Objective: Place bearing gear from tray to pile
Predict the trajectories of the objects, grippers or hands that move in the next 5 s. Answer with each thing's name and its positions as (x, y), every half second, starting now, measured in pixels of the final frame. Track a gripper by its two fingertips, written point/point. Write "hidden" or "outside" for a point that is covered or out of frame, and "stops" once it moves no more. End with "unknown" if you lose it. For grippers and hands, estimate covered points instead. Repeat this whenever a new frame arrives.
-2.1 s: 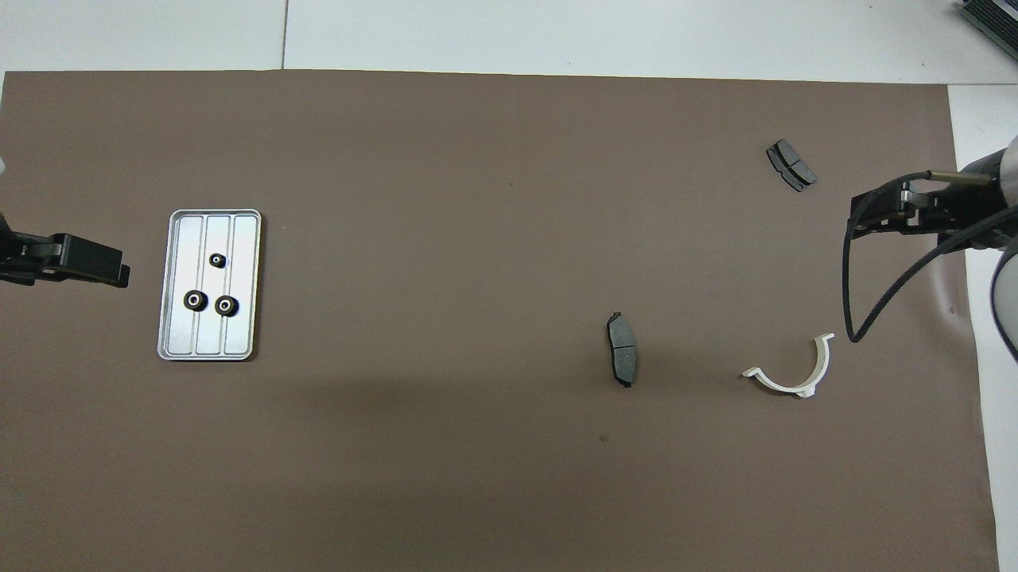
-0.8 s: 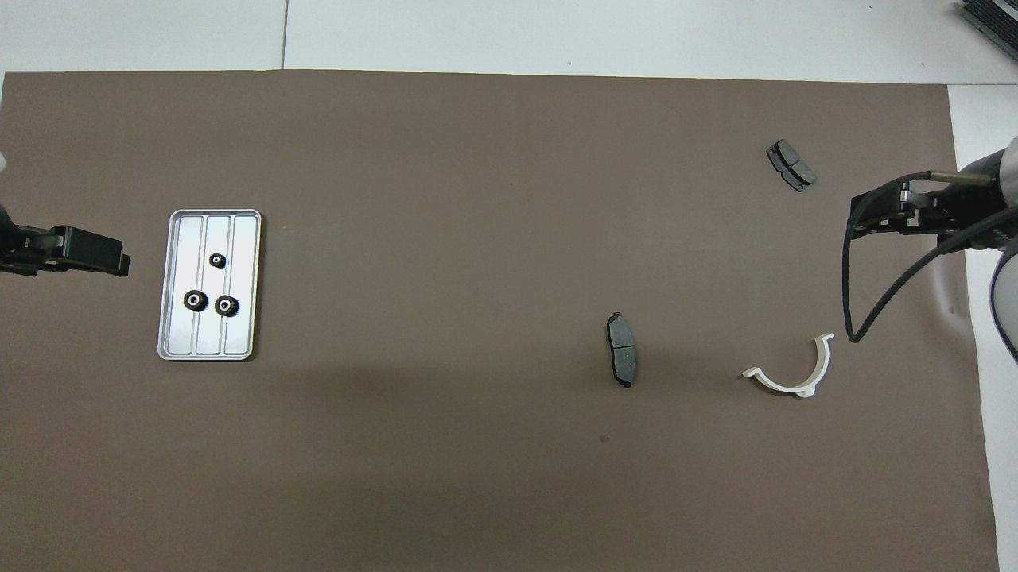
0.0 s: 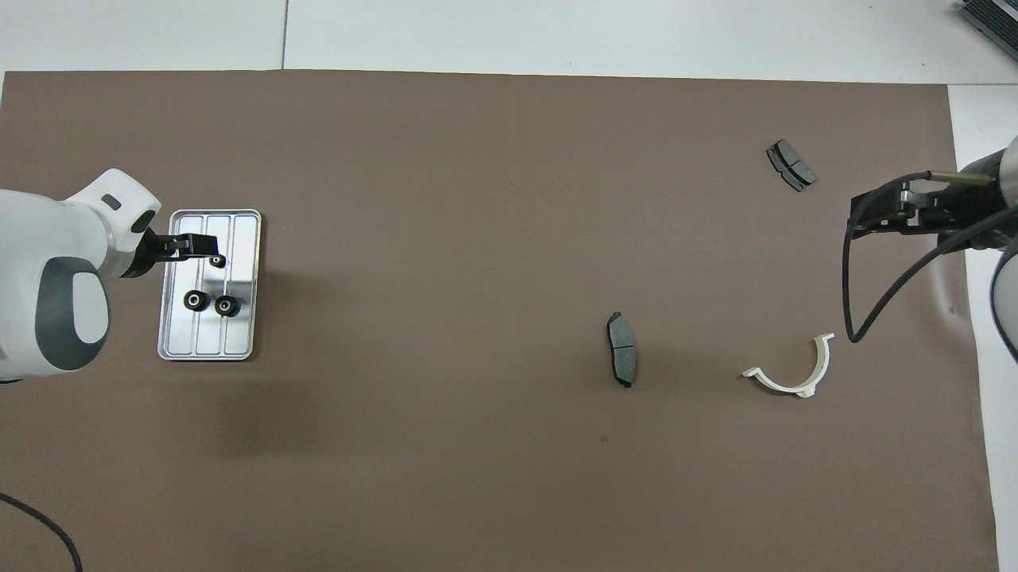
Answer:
small black bearing gear: (218, 259) (218, 259) (218, 259) (212, 252) hidden hidden (496, 281) (496, 281) hidden hidden hidden
robot's left gripper: (209, 247)/(150, 254) (228, 252)/(194, 256) (226, 251)/(203, 253) (220, 248)/(206, 250) (292, 226)/(277, 231) (485, 272)/(472, 277) (496, 259)/(469, 271) (350, 214)/(297, 254) (223, 234)/(180, 282) (222, 277)/(196, 310) (229, 290)/(208, 319)
robot's right gripper: (940, 242)/(855, 229) (940, 242)/(855, 229) (940, 242)/(855, 229) (940, 242)/(855, 229) (940, 242)/(855, 229) (935, 242)/(849, 229) (932, 244)/(847, 232) (873, 236)/(792, 229) (673, 223)/(605, 222) (551, 246)/(493, 251) (524, 246)/(468, 249)

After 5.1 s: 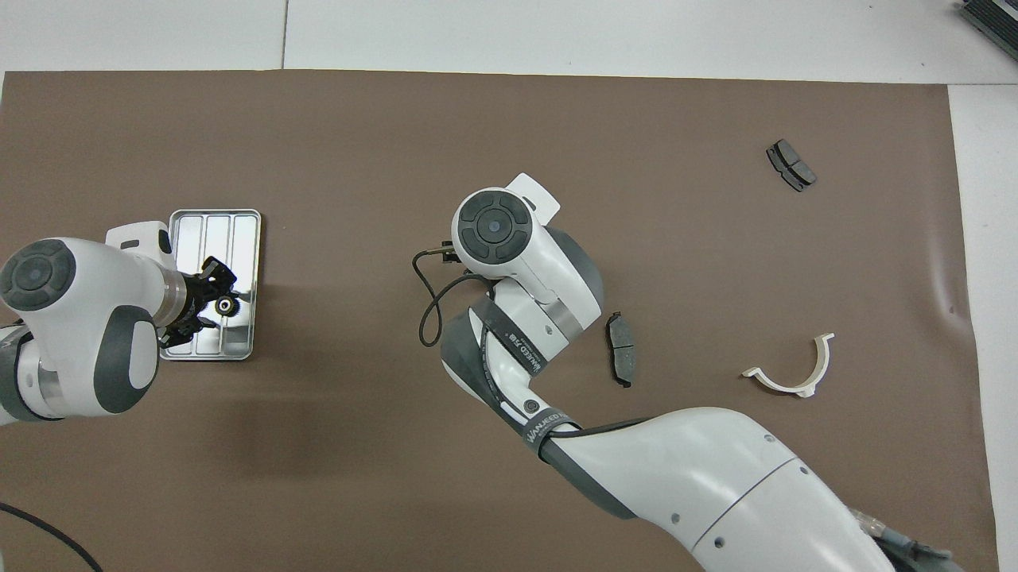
black bearing gear: (227, 305) (227, 304) (219, 267) (246, 239) (265, 210) (408, 244) hidden (503, 273) (503, 273) hidden hidden
robot's left gripper: (230, 290)/(209, 319) (231, 294)/(218, 311) (227, 257)/(210, 274) (259, 227)/(240, 244) (274, 197)/(254, 215) (415, 232)/(396, 246) (513, 255)/(498, 267) (487, 232)/(446, 268) (290, 193)/(252, 245) (199, 227)/(155, 268) (205, 269)/(172, 295)
robot's right gripper: (524, 251)/(469, 255) (527, 269)/(480, 271) (509, 275)/(482, 276) (501, 279)/(488, 279) (530, 249)/(517, 248) (668, 199)/(654, 200) (766, 204)/(752, 203) (793, 225)/(768, 224) (776, 207)/(718, 209) (605, 223)/(547, 224) (532, 273)/(478, 273)

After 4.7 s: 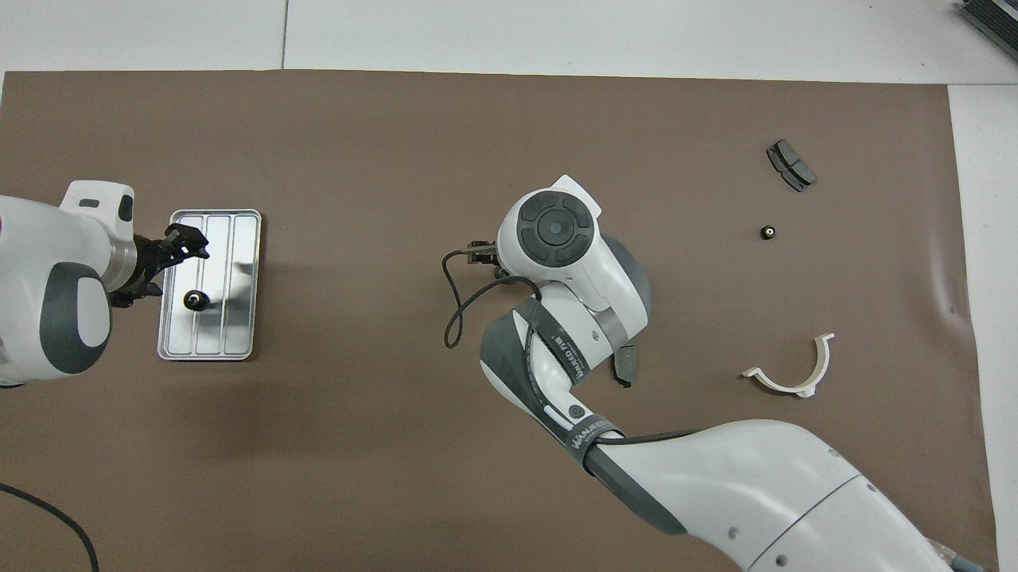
black bearing gear: (196, 300) (196, 300) (199, 297) (187, 259) (329, 244) (468, 260) (496, 268) (496, 268) (496, 268) hidden hidden
robot's left gripper: (200, 251)/(156, 285) (211, 280)/(179, 303) (203, 283)/(185, 297) (192, 247)/(173, 260) (332, 228)/(312, 242) (487, 246)/(471, 259) (511, 242)/(474, 271) (387, 221)/(328, 246) (228, 243)/(159, 248) (115, 259)/(41, 257) (117, 256)/(33, 241)
robot's right gripper: (548, 253)/(492, 254) (525, 281)/(477, 282) (512, 277)/(493, 278) (547, 244)/(527, 244) (668, 188)/(648, 190) (731, 180)/(712, 184) (754, 176)/(709, 187) (651, 196)/(598, 205) (546, 244)/(493, 251) (516, 265)/(473, 272) (510, 267)/(484, 271)

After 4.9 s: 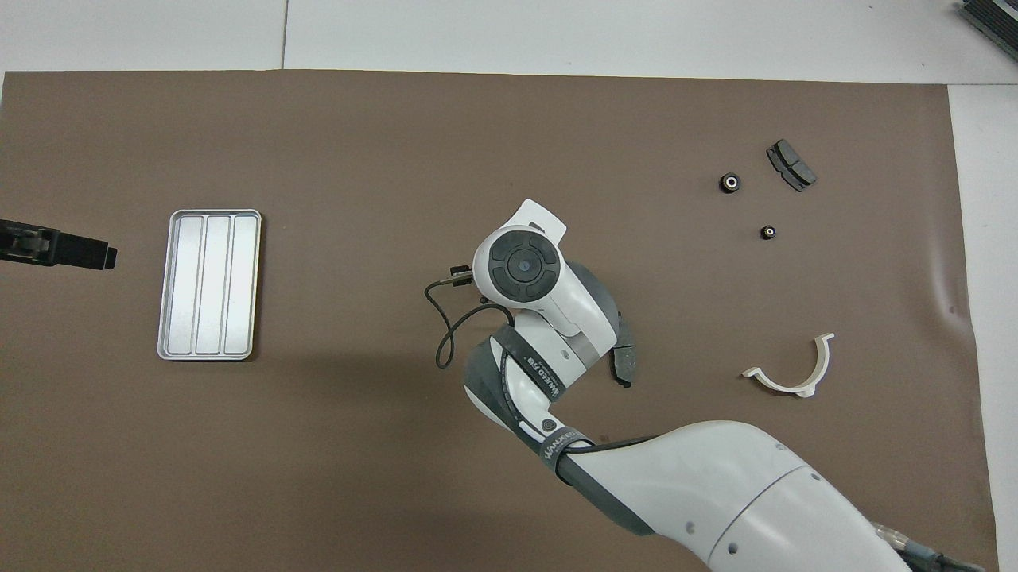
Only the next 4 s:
robot's left gripper: (106, 256)/(24, 244) (159, 257)/(73, 245) (150, 261)/(64, 250) (147, 261)/(61, 251) (130, 260)/(43, 253) (51, 267)/outside (52, 267)/outside (47, 267)/outside (85, 262)/outside
robot's right gripper: (511, 266)/(482, 271) (508, 266)/(488, 269) (558, 228)/(538, 230) (686, 204)/(666, 206) (737, 224)/(712, 225) (808, 214)/(741, 216) (907, 222)/(820, 219) (884, 242)/(796, 243) (868, 241)/(784, 244)

